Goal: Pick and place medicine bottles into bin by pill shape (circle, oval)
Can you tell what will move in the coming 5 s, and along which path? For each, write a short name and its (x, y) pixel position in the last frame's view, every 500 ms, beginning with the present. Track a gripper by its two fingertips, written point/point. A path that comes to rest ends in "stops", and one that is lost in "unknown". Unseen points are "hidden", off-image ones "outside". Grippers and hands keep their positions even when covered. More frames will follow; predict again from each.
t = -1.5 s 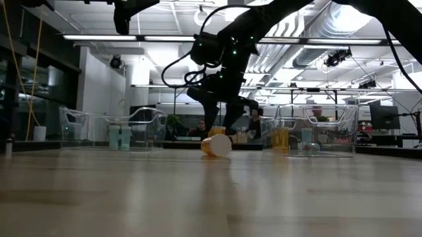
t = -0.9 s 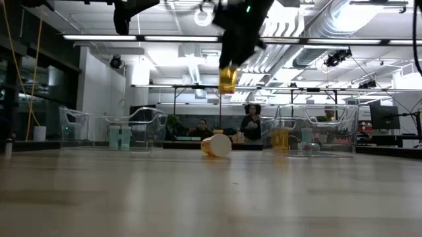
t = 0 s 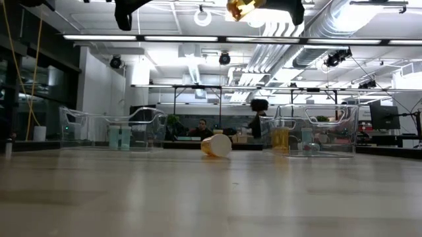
medium amber pill bottle: (243, 6) (264, 49) (286, 92) (298, 132) (294, 138) stops
robot's left gripper: outside outside outside outside outside outside outside (160, 0)/outside outside (158, 5)/outside (188, 49)/(193, 37)
robot's right gripper: outside/(254, 5) outside/(257, 10) (299, 80)/(309, 82) (290, 122)/(302, 122) (285, 129)/(299, 129) (278, 123)/(296, 124) (268, 61)/(282, 71) outside/(244, 18) outside/(244, 18) (234, 36)/(244, 50) (228, 9)/(238, 23)

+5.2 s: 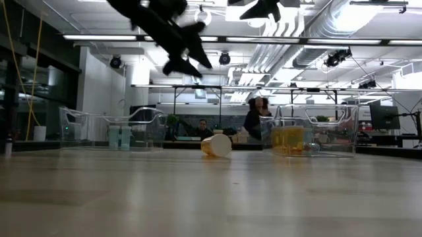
slim amber pill bottle: (218, 139) (218, 139) (218, 139) (218, 139) (217, 139) (217, 139) (216, 139) (216, 117) (204, 57) (188, 10) (179, 14)
robot's left gripper: (202, 75)/(210, 66) (219, 118)/(229, 114) (214, 126)/(224, 124) (216, 130)/(224, 129) (217, 133)/(224, 133) (217, 137)/(224, 137) (219, 135)/(224, 135) (218, 128)/(222, 128) (210, 44)/(213, 39) (186, 6)/outside (185, 3)/outside
robot's right gripper: (230, 5)/(239, 19) (230, 6)/(239, 20) (231, 7)/(241, 22) (230, 5)/(240, 20) (231, 4)/(242, 19) (231, 4)/(242, 19) (231, 4)/(242, 19) (231, 4)/(242, 19) (232, 9)/(242, 22) (222, 11)/(228, 30) (221, 7)/(226, 27)

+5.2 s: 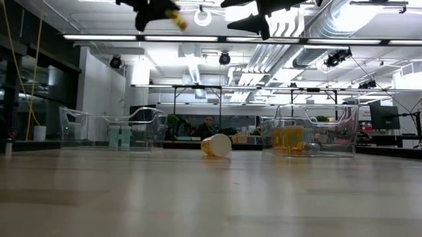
slim amber pill bottle: (176, 19) (138, 102) (125, 130) (129, 135) (132, 138) stops
robot's left gripper: (178, 15)/(180, 9) (141, 97)/(146, 95) (127, 126)/(133, 125) (132, 132)/(138, 132) (133, 133)/(141, 133) (137, 112)/(148, 111) (168, 14)/(171, 1) (175, 2)/outside outside outside outside
robot's right gripper: (221, 7)/(227, 27) (221, 10)/(228, 29) (223, 15)/(230, 33) (223, 16)/(230, 33) (223, 16)/(230, 33) (223, 16)/(230, 33) (223, 17)/(231, 34) (223, 16)/(230, 33) (226, 24)/(234, 42) (218, 82)/(237, 91) (209, 129)/(231, 133)

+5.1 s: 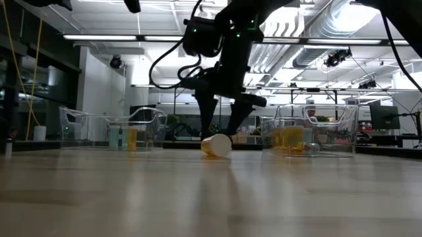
large white-capped amber pill bottle: (216, 145) (212, 145) (212, 145) (210, 145) (209, 142) (202, 90) (190, 56) (178, 36) (173, 22) (169, 11) (168, 6)
robot's left gripper: outside outside outside outside outside outside (169, 26)/(171, 28) (173, 21)/(175, 36) (174, 11)/(176, 29) (174, 3)/(177, 23) outside/(178, 20)
robot's right gripper: (207, 131)/(229, 135) (197, 139)/(219, 142) (196, 145)/(219, 150) (198, 146)/(217, 149) (196, 142)/(212, 147) (197, 94)/(209, 102) (183, 51)/(190, 64) (179, 34)/(183, 48) (175, 21)/(177, 35) (171, 15)/(172, 29) (171, 12)/(172, 26)

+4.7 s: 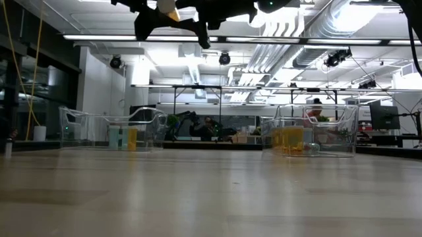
large white-capped amber pill bottle: (168, 7) (168, 6) (168, 1) hidden hidden hidden hidden (164, 14) (175, 44) (185, 42) (188, 39)
robot's left gripper: (174, 3)/(177, 23) (173, 0)/(175, 21) outside/(176, 18) outside/(182, 8) outside/(183, 4) outside/(183, 1) outside/(184, 4) (173, 9)/(177, 17) (184, 44)/(187, 45) (202, 49)/(201, 41) (202, 50)/(201, 44)
robot's right gripper: (170, 10)/(171, 25) (171, 12)/(173, 27) (167, 2)/(168, 17) outside/(165, 5) outside/(164, 1) outside/(164, 3) outside outside (205, 2)/(212, 12) (207, 7)/(210, 17) (207, 5)/(209, 21)

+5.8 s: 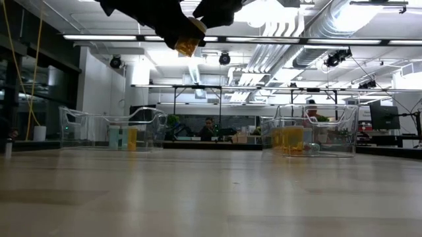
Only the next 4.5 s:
large white-capped amber pill bottle: (191, 37) (193, 35) (193, 35) (218, 39) (243, 43) (267, 54) (285, 89) (302, 124) (306, 135) (305, 139)
robot's left gripper: (205, 44)/(203, 38) (207, 39)/(206, 32) (208, 38)/(207, 31) (206, 43)/(206, 37) (184, 30)/(184, 21) (154, 7)/outside (146, 5)/outside (147, 9)/outside stops
robot's right gripper: (195, 18)/(197, 30) (197, 22)/(198, 30) (197, 22)/(198, 29) (198, 23)/(199, 29) (223, 15)/(224, 21) (269, 40)/(270, 45) (307, 78)/(311, 82) (301, 118)/(310, 117) (299, 124)/(310, 124) (297, 124)/(312, 124)

